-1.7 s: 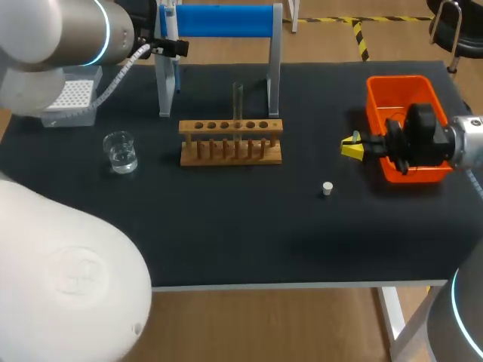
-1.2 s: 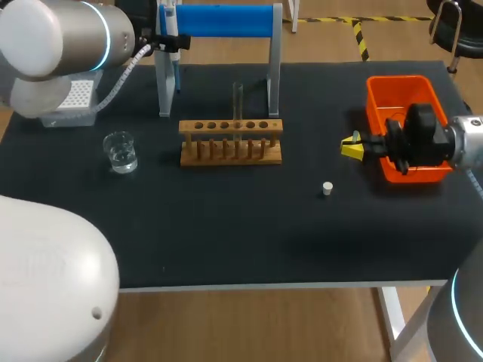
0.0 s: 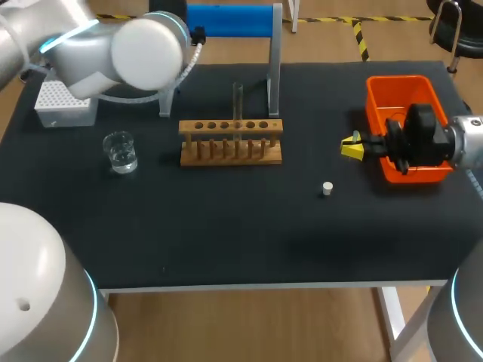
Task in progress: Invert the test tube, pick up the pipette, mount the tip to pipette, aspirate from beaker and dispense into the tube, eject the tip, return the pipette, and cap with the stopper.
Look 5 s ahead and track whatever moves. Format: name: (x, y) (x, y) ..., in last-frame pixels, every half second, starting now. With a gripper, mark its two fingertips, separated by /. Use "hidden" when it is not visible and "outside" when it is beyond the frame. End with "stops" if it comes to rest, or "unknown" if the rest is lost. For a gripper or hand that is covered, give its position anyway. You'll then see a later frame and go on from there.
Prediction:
robot's left gripper: (157, 26)/(194, 29) (163, 29)/(186, 29) (163, 28)/(185, 27) (162, 25)/(182, 24) (163, 23)/(181, 22) (163, 20)/(181, 20) (163, 19)/(181, 19) (164, 19)/(180, 19) (164, 21)/(179, 21) stops

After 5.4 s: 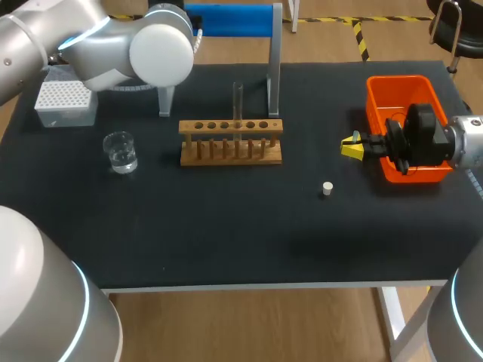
white and blue pipette: hidden hidden (167, 8) (171, 9) (172, 13) (174, 16) (188, 20) (212, 34) (236, 47) (241, 53) (237, 53)
robot's left gripper: (164, 8)/(174, 8) outside outside outside outside outside outside (228, 5)/(232, 13) (246, 20)/(250, 28) (249, 24)/(253, 32) (243, 22)/(247, 31)

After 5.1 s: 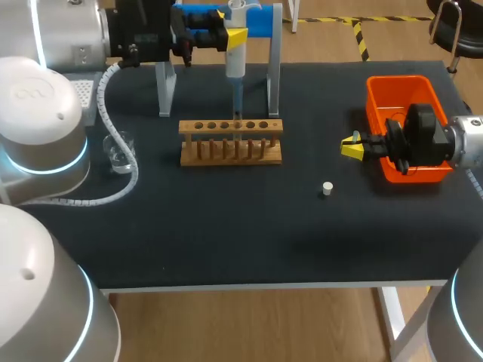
translucent blue pipette tip: (354, 143) (354, 143) (354, 143) (354, 143) (326, 141) (288, 139) (261, 140) (242, 145) (240, 142) (238, 139) (235, 135)
robot's right gripper: (339, 149)/(338, 147) (339, 149)/(338, 147) (339, 149)/(338, 147) (339, 149)/(338, 147) (314, 148)/(314, 146) (275, 145)/(274, 143) (248, 146)/(248, 144) (230, 151)/(229, 149) (223, 148)/(223, 146) (224, 146)/(223, 144) (222, 142)/(221, 140)

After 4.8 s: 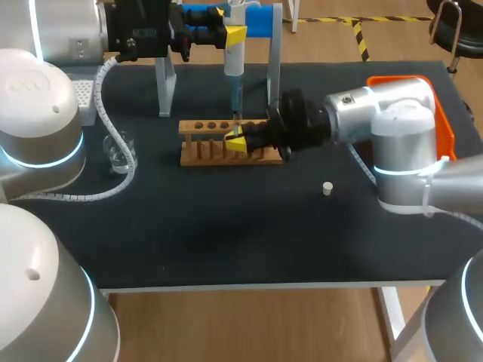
translucent blue pipette tip: (236, 137) (235, 131) (234, 126) (233, 123) (234, 122) (236, 122) (236, 121) (235, 121) (233, 121) stops
robot's right gripper: (223, 144)/(222, 142) (222, 138)/(221, 136) (221, 132)/(221, 130) (220, 129)/(219, 127) (221, 128)/(220, 126) (223, 125)/(222, 123) (223, 125)/(223, 123) (221, 124)/(221, 122) (219, 125)/(219, 123) stops

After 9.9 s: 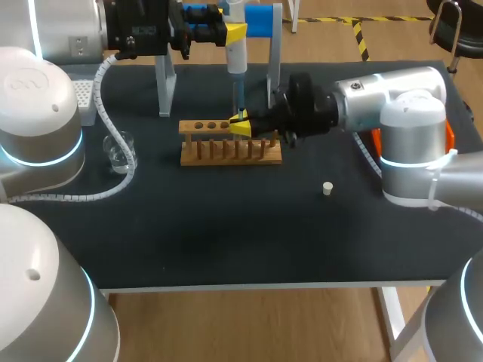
translucent blue pipette tip: (241, 121) (240, 121) (240, 120) (239, 122) (237, 124) (235, 123) (232, 122) stops
robot's right gripper: (227, 127)/(226, 125) (227, 126)/(226, 124) (227, 127)/(226, 125) (225, 130)/(225, 128) (224, 130)/(223, 128) (222, 128)/(221, 126) (217, 128)/(217, 126) (217, 126)/(216, 124) (218, 124)/(218, 122) (218, 119)/(218, 117) (220, 124)/(219, 114)

